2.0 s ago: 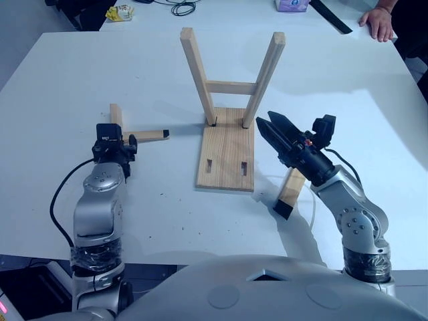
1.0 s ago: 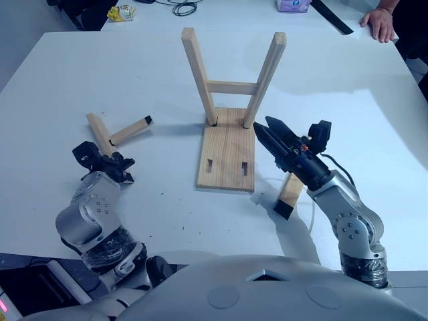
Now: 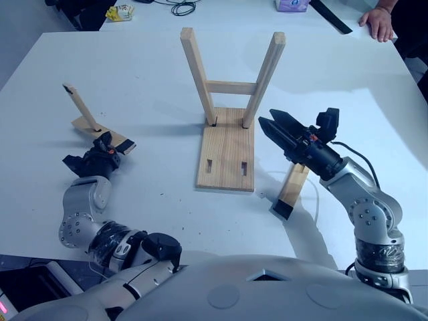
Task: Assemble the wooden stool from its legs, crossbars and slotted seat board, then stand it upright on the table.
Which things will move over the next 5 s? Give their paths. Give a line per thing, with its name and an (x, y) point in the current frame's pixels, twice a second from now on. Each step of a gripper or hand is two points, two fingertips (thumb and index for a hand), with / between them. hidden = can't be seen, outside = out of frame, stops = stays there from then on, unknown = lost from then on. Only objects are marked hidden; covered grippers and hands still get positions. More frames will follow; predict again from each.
T-shaped wooden leg with crossbar: (100, 126) (117, 125) (121, 123) (122, 124) (118, 123) (114, 122) (110, 127) (107, 132) stops
left gripper: (106, 140)/(109, 132) (102, 144)/(108, 134) (122, 143)/(130, 137) (100, 123)/(115, 120) (99, 127)/(115, 126) (98, 132)/(115, 132) (91, 133)/(109, 134) (85, 135)/(104, 136) (90, 140)/(109, 139) (119, 149)/(133, 142) (120, 147)/(131, 139)

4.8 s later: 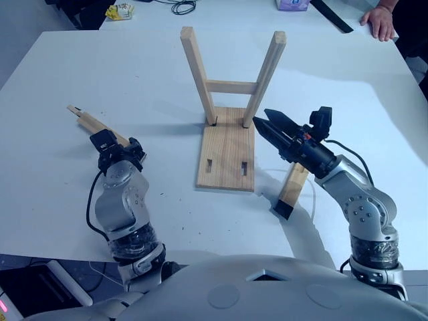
T-shaped wooden leg with crossbar: (108, 135) (109, 131) (110, 127) (121, 128) (146, 136) (160, 140) (165, 143) (166, 142) (169, 141) stops
left gripper: (122, 147)/(132, 138) (118, 148)/(130, 141) (113, 148)/(127, 143) (115, 150)/(130, 151) (127, 154)/(142, 162) (142, 158)/(156, 167) (147, 160)/(160, 169) (147, 159)/(160, 169) (148, 156)/(160, 166) (149, 155)/(161, 165) (150, 154)/(163, 164)
right gripper: (253, 118)/(264, 109) (253, 116)/(265, 109) (252, 115)/(265, 108) (245, 102)/(261, 95) (211, 70)/(233, 62) (155, 93)/(175, 88) (146, 124)/(162, 115) (150, 124)/(165, 113) (131, 79)/(156, 62) (142, 74)/(167, 58) (162, 83)/(184, 70)

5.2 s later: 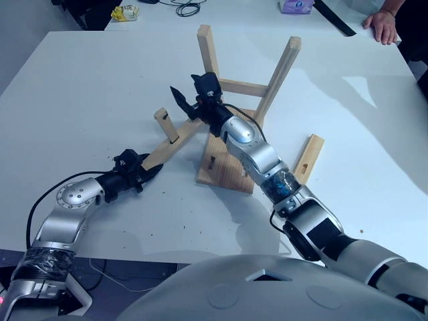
T-shaped wooden leg with crossbar: (171, 138) (169, 123) (164, 128) (137, 137) (135, 147) (134, 157) (133, 165) (134, 171) (155, 96) (175, 22) (171, 49)
slotted seat board with two legs: (237, 122) (237, 123) (229, 123) (229, 123) (230, 123) (231, 123) (232, 122) (233, 122) (230, 121) (227, 121) (231, 121)
left gripper: (150, 154)/(164, 164) (148, 138)/(161, 148) (142, 142)/(154, 152) (113, 150)/(125, 161) (112, 160)/(124, 172) (111, 170)/(122, 182) (111, 179)/(122, 191) (112, 187)/(124, 199) (133, 118)/(147, 130) (154, 48)/(169, 61) (153, 78)/(167, 89)
right gripper: (170, 86)/(191, 75) (143, 64)/(169, 48) (147, 56)/(173, 43) (138, 90)/(160, 74) (138, 99)/(158, 82) (137, 108)/(156, 91) (136, 109)/(155, 91) (134, 96)/(155, 79) (132, 94)/(152, 74) (130, 92)/(150, 69) (126, 90)/(147, 70)
human hand: (364, 27)/(378, 41) (364, 28)/(377, 41) (352, 23)/(366, 36) (351, 23)/(364, 36) (353, 24)/(366, 37) (355, 24)/(368, 37) (357, 25)/(370, 37) (358, 25)/(372, 37) (354, 22)/(367, 35) (350, 20)/(363, 33) (356, 22)/(370, 35)

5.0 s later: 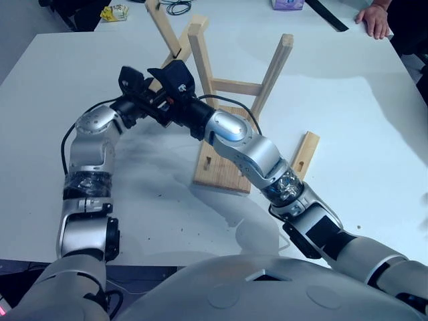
T-shaped wooden leg with crossbar: (171, 49) (160, 116) (167, 142) (171, 146) (171, 147) (171, 148) (171, 148) (170, 148) (170, 147) stops
left gripper: (153, 78)/(167, 89) (140, 141)/(156, 148) (146, 164)/(162, 172) (151, 167)/(167, 175) (150, 168)/(165, 177) (150, 168)/(165, 177) (150, 168)/(164, 177) (150, 168)/(164, 177) (149, 167)/(164, 176) (149, 166)/(164, 175) (150, 162)/(165, 171)
right gripper: (126, 90)/(147, 70) (120, 83)/(144, 64) (134, 66)/(161, 52) (136, 104)/(157, 89) (144, 63)/(169, 50) (137, 98)/(158, 81) (138, 109)/(157, 92) (147, 85)/(168, 72) (161, 38)/(188, 32) (173, 0)/(204, 0) outside

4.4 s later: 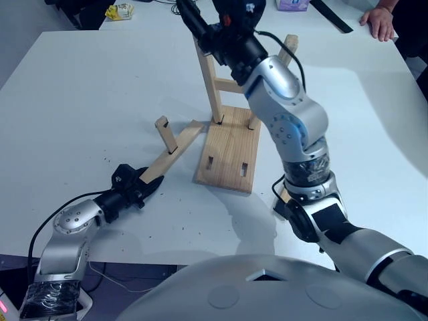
T-shaped wooden leg with crossbar: (170, 147) (169, 145) (169, 142) (163, 138) (98, 41) (176, 17) (232, 27) (242, 38) (252, 50) (259, 49) (265, 45)
left gripper: (149, 167)/(164, 176) (150, 163)/(165, 172) (151, 159)/(165, 168) (149, 155)/(164, 163) (91, 65)/(114, 62) (159, 53)/(183, 64) (207, 70)/(229, 90) (214, 82)/(233, 105) (221, 95)/(238, 119) (208, 98)/(223, 121) (189, 99)/(204, 120)
right gripper: (173, 0)/(204, 0) outside outside outside (251, 0)/(278, 0) (242, 28)/(265, 12) (245, 39)/(258, 18) (256, 34)/(256, 19) (267, 30)/(255, 20) (271, 18)/(260, 13) (274, 5)/(268, 4)

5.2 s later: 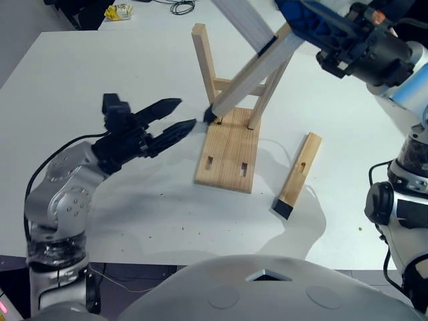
T-shaped wooden leg with crossbar: (267, 43) (268, 76) (269, 108) (268, 129) (266, 134) (261, 138) (254, 139) (247, 140) (254, 136) stops
slotted seat board with two legs: (234, 121) (234, 121) (234, 121) (234, 121) (235, 122) (234, 120) (231, 118) (228, 115) stops
left gripper: (181, 100)/(197, 120) (165, 109)/(180, 120) (148, 119)/(164, 120) (138, 125)/(154, 120) (137, 125)/(154, 121) (139, 125)/(156, 121) (147, 119)/(165, 115) (154, 112)/(172, 109) (154, 108)/(173, 104) (147, 109)/(166, 104) (135, 128)/(153, 121)
right gripper: (276, 0)/(271, 0) (270, 49)/(269, 43) (265, 98)/(267, 85) (261, 130)/(265, 113) (258, 136)/(263, 117) (253, 144)/(256, 123) (244, 147)/(247, 126) (237, 149)/(240, 128) (248, 146)/(249, 126) (261, 163)/(265, 144) (279, 154)/(285, 137)

